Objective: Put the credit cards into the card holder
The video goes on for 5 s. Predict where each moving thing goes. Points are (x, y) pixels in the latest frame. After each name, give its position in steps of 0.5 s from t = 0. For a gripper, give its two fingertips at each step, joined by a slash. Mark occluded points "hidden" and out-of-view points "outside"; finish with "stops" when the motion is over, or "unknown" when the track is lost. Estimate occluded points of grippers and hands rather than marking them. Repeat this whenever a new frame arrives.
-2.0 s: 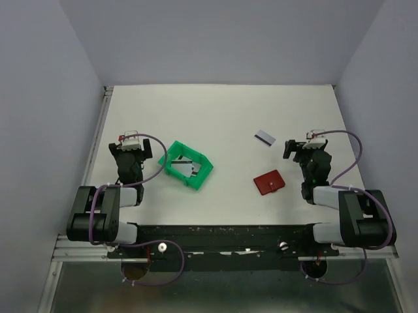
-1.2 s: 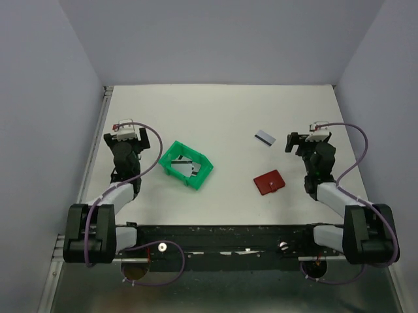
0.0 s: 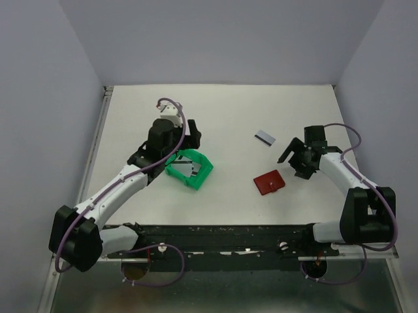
red card holder: (269, 182) (268, 182) (266, 182) (265, 181) (267, 175) (263, 166) (257, 160) (257, 158) (255, 157) (254, 153) (254, 152)
robot's left gripper: (178, 132)/(198, 132) (219, 143)/(237, 149) (225, 147)/(243, 152) (230, 149)/(246, 154) (237, 158)/(252, 162) (246, 161)/(255, 165) (246, 158)/(252, 162) (250, 167)/(252, 168) (251, 165)/(253, 166) (252, 165)/(252, 165) (249, 155)/(249, 155)
robot's right gripper: (280, 162)/(295, 174) (278, 179)/(290, 191) (276, 177)/(282, 185) (278, 179)/(278, 179) (278, 168)/(278, 168) (272, 159)/(272, 159) (267, 152)/(267, 152) (265, 151)/(265, 151) (265, 150)/(265, 150) (265, 150)/(269, 152) (269, 151)/(276, 153)

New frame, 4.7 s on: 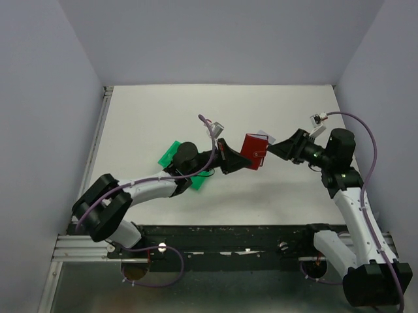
red card holder: (254, 151) (255, 153) (255, 155) (256, 156) (254, 157) (253, 158) (253, 154) (250, 151) (251, 151) (251, 157) (251, 168)
robot's left gripper: (252, 160)/(252, 160) (245, 158)/(245, 158) (251, 163)/(251, 163) (253, 165)/(253, 165) (252, 166)/(252, 166) (250, 168)/(250, 168) (249, 162)/(249, 162) (245, 159)/(245, 159) (248, 161)/(248, 161) (249, 164)/(249, 164) (232, 174)/(245, 178)
robot's right gripper: (269, 147)/(275, 149) (266, 153)/(273, 155) (257, 157)/(263, 160) (257, 155)/(264, 159) (256, 156)/(261, 159) (258, 159)/(258, 159) (264, 162)/(264, 162) (263, 155)/(272, 157) (259, 154)/(267, 155) (262, 157)/(262, 157) (261, 168)/(261, 168)

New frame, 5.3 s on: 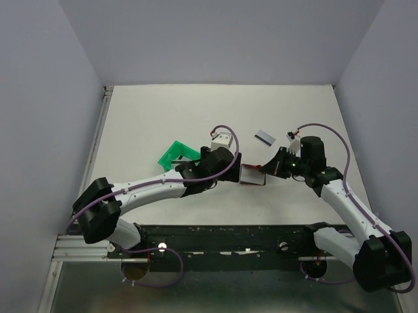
red card holder: (253, 174) (249, 175) (244, 179) (236, 188) (244, 188) stops
robot's left gripper: (217, 165)/(237, 170) (212, 155)/(230, 159) (201, 149)/(221, 153) (198, 150)/(219, 154) (205, 154)/(225, 159) (219, 169)/(232, 172) (217, 182)/(229, 183) (217, 190)/(228, 190) (222, 190)/(231, 190) (227, 191)/(229, 191) (230, 187)/(230, 187)
robot's right gripper: (260, 169)/(260, 169) (257, 161)/(257, 161) (245, 171)/(245, 171) (247, 181)/(247, 181) (263, 186)/(263, 186) (266, 188)/(266, 188) (266, 189)/(266, 189) (266, 191)/(266, 191) (264, 190)/(264, 190) (264, 190)/(264, 190) (259, 189)/(267, 191)

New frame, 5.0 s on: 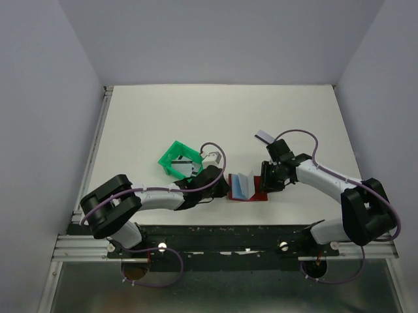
robot's left gripper: (230, 187)/(230, 187) (236, 183)/(236, 183) (245, 179)/(245, 179) (242, 184)/(242, 184) (233, 193)/(233, 193) (234, 193)/(234, 193) (233, 195)/(233, 195) (214, 200)/(219, 200) (225, 184)/(228, 184) (231, 190)/(231, 191) (233, 191)/(233, 191)
robot's right gripper: (259, 189)/(267, 191) (263, 177)/(275, 179) (256, 176)/(267, 177) (256, 178)/(263, 179) (257, 178)/(259, 178) (249, 181)/(249, 181) (239, 184)/(239, 184) (238, 187)/(238, 187) (238, 187)/(238, 187) (238, 186)/(238, 186) (248, 180)/(248, 180)

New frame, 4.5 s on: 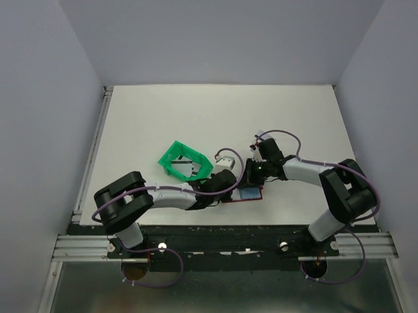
robot's left gripper: (231, 190)/(231, 191) (233, 191)/(233, 191) (232, 191)/(232, 191) (221, 172)/(234, 174) (201, 150)/(221, 152) (184, 140)/(203, 139) (190, 149)/(200, 150) (219, 163)/(219, 163) (241, 164)/(241, 164) (252, 164)/(252, 164) (244, 172)/(244, 172)
robot's right gripper: (238, 186)/(238, 186) (248, 180)/(248, 180) (251, 183)/(251, 183) (260, 167)/(261, 167) (254, 172)/(256, 172) (236, 183)/(238, 183) (229, 189)/(231, 189) (233, 175)/(236, 175) (250, 179)/(253, 179) (245, 186)/(245, 186) (233, 190)/(233, 190)

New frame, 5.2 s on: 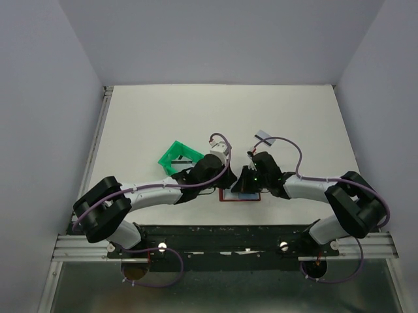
robot's left gripper: (237, 178)/(237, 178) (230, 185)/(230, 185) (229, 185)/(229, 185) (223, 184)/(223, 184) (222, 185)/(222, 185) (221, 186)/(221, 186) (220, 186)/(220, 186) (221, 186)/(221, 186) (220, 188)/(220, 188) (217, 176)/(218, 176) (174, 173)/(183, 170)
robot's right gripper: (232, 190)/(232, 190) (233, 189)/(233, 189) (245, 181)/(245, 181) (245, 186)/(245, 186) (248, 186)/(248, 186) (251, 186)/(251, 186) (252, 186)/(252, 186) (261, 177)/(262, 177) (265, 170)/(267, 171) (263, 169)/(268, 170) (251, 165)/(256, 165)

